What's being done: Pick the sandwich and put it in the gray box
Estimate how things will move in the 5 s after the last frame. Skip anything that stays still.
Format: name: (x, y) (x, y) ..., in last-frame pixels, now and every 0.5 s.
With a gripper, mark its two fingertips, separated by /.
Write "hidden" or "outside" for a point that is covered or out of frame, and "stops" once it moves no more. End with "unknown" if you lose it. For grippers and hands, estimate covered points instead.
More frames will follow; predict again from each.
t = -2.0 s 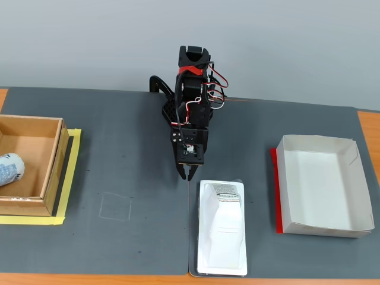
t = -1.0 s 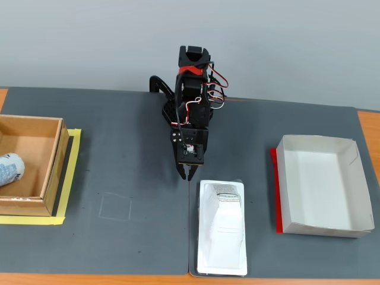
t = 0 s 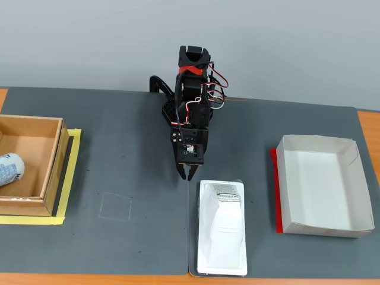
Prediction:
gripper: (187, 180)/(186, 180) (187, 180)/(186, 180) (193, 181)/(193, 181) (214, 178)/(214, 178) (207, 169)/(207, 169) (210, 164)/(209, 164) (215, 163)/(214, 163) (217, 169)/(194, 171) (233, 187)/(202, 192) (239, 199)/(209, 203) (240, 207)/(210, 212)

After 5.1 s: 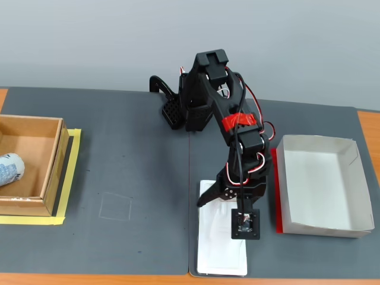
sandwich in white packaging: (222, 227) (225, 226) (225, 227) (231, 219) (249, 199) (288, 178) (329, 167) (335, 171) (333, 179) stops
gripper: (240, 208)/(211, 213) (241, 209)/(227, 212) (241, 209)/(233, 211) (240, 203)/(233, 204) (243, 176)/(235, 177) (286, 145)/(279, 148) (328, 135)/(322, 139) (329, 135)/(319, 141) (331, 135)/(315, 147) (297, 139)/(281, 149) (243, 150)/(243, 150)

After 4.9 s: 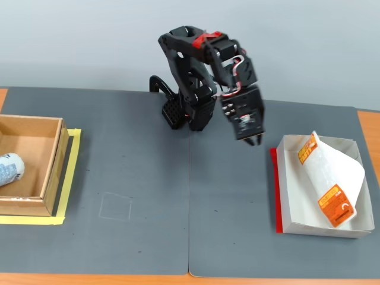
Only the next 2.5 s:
gripper: (255, 145)/(254, 145) (217, 165)/(207, 166) (189, 182)/(178, 181) (185, 183)/(174, 182) stops

